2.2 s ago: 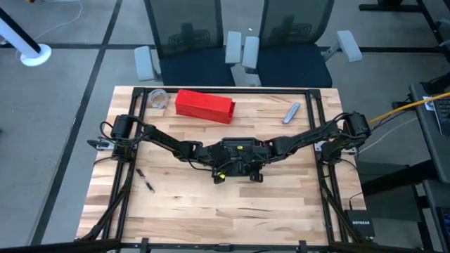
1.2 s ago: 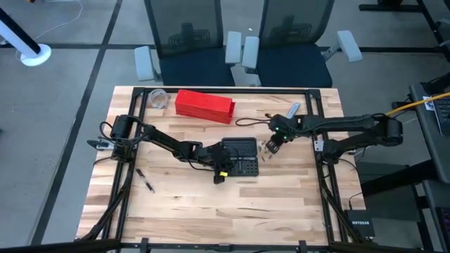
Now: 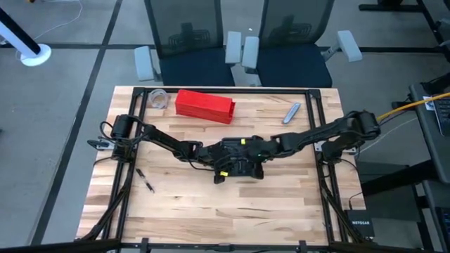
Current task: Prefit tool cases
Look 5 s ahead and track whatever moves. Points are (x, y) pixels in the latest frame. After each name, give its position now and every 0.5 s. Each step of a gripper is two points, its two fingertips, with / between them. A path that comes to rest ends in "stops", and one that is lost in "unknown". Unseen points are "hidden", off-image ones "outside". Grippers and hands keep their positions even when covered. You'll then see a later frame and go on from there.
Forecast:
robot's left gripper: (233, 166)/(233, 166) (233, 166)/(233, 166) (233, 166)/(233, 166) (232, 166)/(232, 166) (232, 165)/(232, 165) (233, 164)/(233, 164) (232, 165)/(232, 165) (233, 164)/(233, 164) (234, 155)/(234, 155) (226, 160)/(226, 160) (228, 162)/(228, 162)
robot's right gripper: (245, 166)/(245, 156) (247, 164)/(248, 158) (247, 164)/(248, 158) (246, 165)/(246, 159) (247, 165)/(247, 165) (247, 160)/(247, 160) (277, 135)/(277, 135) (279, 141)/(284, 134) (258, 146)/(261, 137) (245, 176)/(245, 168) (245, 172)/(245, 166)

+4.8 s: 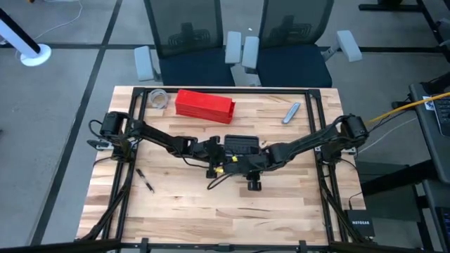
robot's right gripper: (244, 175)/(244, 169) (245, 174)/(245, 168) (244, 173)/(244, 167) (245, 171)/(245, 169) (243, 164)/(243, 163) (259, 142)/(259, 142) (266, 143)/(270, 137) (248, 169)/(248, 162) (244, 166)/(244, 163) (245, 166)/(245, 162) (247, 165)/(247, 162)

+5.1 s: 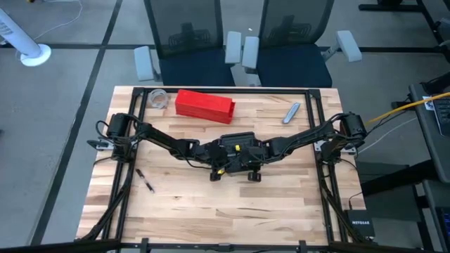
robot's right gripper: (247, 165)/(247, 162) (244, 165)/(244, 163) (243, 160)/(243, 160) (268, 140)/(268, 140) (268, 147)/(271, 141) (241, 159)/(242, 153) (242, 159)/(242, 156) (245, 164)/(245, 161) (246, 162)/(246, 159) (245, 164)/(245, 161) (240, 159)/(240, 159)

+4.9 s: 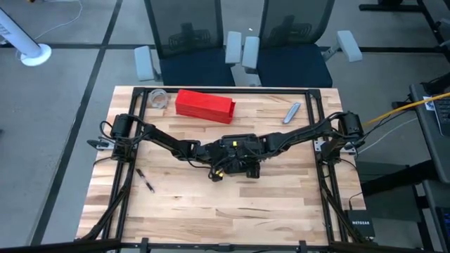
robot's left gripper: (232, 164)/(232, 164) (232, 164)/(232, 164) (232, 163)/(232, 163) (232, 163)/(232, 163) (233, 163)/(233, 163) (233, 163)/(233, 163) (233, 163)/(233, 163) (232, 163)/(232, 163) (233, 159)/(233, 159) (235, 150)/(235, 150) (220, 150)/(220, 150)
robot's right gripper: (244, 161)/(244, 161) (259, 141)/(259, 141) (264, 142)/(267, 138) (245, 159)/(245, 152) (244, 157)/(245, 152) (243, 160)/(244, 155) (241, 154)/(241, 154) (269, 137)/(269, 137) (267, 144)/(270, 140) (256, 141)/(258, 135) (251, 163)/(251, 162)

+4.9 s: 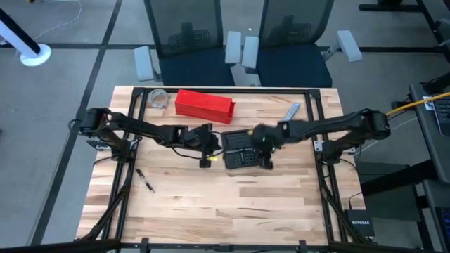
robot's left gripper: (221, 148)/(221, 148) (224, 157)/(224, 157) (223, 165)/(223, 167) (226, 163)/(226, 167) (224, 160)/(224, 164) (226, 162)/(226, 167) (226, 162)/(225, 166) (226, 164)/(226, 164) (228, 160)/(228, 160) (208, 155)/(208, 155) (208, 146)/(208, 149)

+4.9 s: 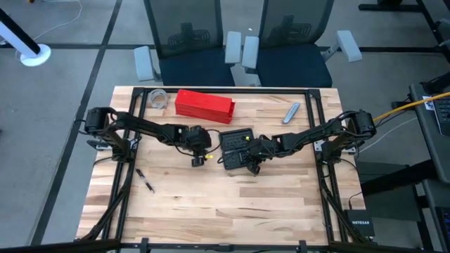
robot's left gripper: (207, 148)/(207, 151) (223, 153)/(223, 157) (224, 159)/(224, 164) (228, 161)/(228, 166) (227, 162)/(227, 165) (228, 159)/(228, 159) (213, 153)/(213, 153) (209, 150)/(210, 152) (217, 146)/(217, 150) (226, 158)/(226, 163) (226, 156)/(227, 160)

